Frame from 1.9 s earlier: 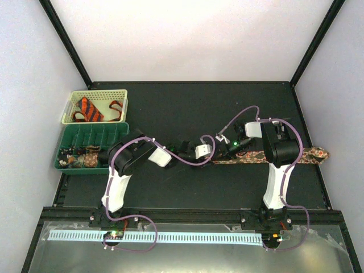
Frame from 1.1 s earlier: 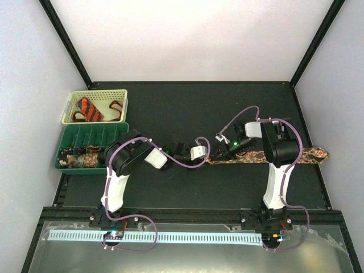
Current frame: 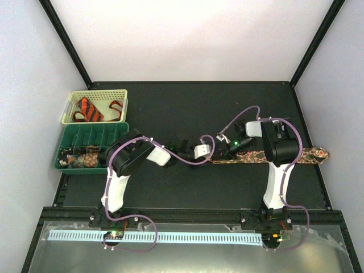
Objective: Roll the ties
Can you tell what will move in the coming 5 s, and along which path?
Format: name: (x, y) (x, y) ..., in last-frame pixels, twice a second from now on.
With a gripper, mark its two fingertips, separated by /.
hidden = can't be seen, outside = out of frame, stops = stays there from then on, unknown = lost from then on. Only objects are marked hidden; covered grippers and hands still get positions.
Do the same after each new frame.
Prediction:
right gripper: (213, 157)/(216, 159) (217, 156)/(221, 159) (213, 155)/(217, 158) (214, 156)/(218, 159) (216, 156)/(221, 158) (220, 153)/(226, 157) (215, 154)/(219, 157) (215, 156)/(219, 158) (216, 155)/(221, 158) (220, 153)/(226, 156) (215, 154)/(220, 157)

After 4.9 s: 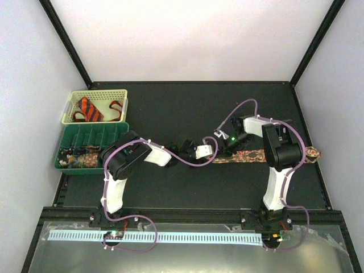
floral patterned tie: (269, 156) (269, 156) (269, 156) (263, 155) (263, 155) (263, 155) (263, 155) stops
left gripper: (213, 155)/(212, 163) (208, 152)/(207, 164) (213, 153)/(212, 164) (210, 155)/(209, 164) (210, 155)/(209, 164) (206, 152)/(204, 165) (209, 152)/(208, 164) (213, 154)/(211, 163) (210, 153)/(209, 164) (209, 152)/(208, 165) (213, 154)/(212, 164)

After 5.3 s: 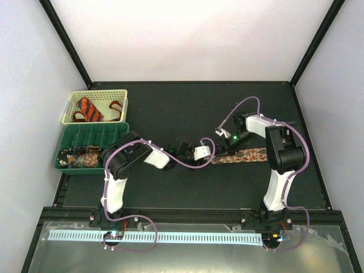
floral patterned tie: (259, 155) (259, 155) (259, 155) (255, 154) (254, 154) (254, 154) stops

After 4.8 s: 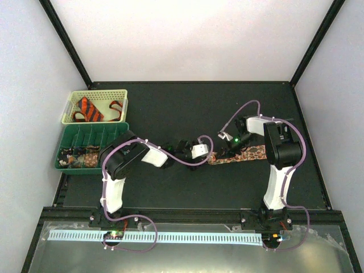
floral patterned tie: (251, 153) (251, 153) (250, 153) (249, 152) (249, 152) (248, 152) (247, 152) (246, 151) (246, 151) (244, 150) (241, 148)
left gripper: (207, 151)/(206, 165) (213, 152)/(212, 165) (214, 152)/(213, 164) (212, 152)/(212, 164) (211, 150)/(210, 165) (214, 151)/(214, 164) (213, 152)/(213, 164) (212, 153)/(212, 164) (209, 151)/(209, 165) stops

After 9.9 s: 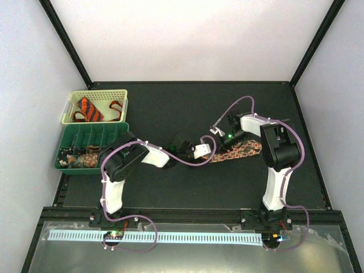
floral patterned tie: (234, 151) (234, 151) (232, 152) (228, 152) (226, 152) (227, 152) (227, 152) (227, 152) (227, 152) stops
left gripper: (211, 151)/(212, 163) (207, 148)/(208, 163) (206, 148)/(207, 163) (206, 150)/(206, 163) (206, 151)/(206, 164) (204, 150)/(205, 164) (202, 149)/(202, 165) (204, 149)/(205, 165) (209, 148)/(209, 163) stops

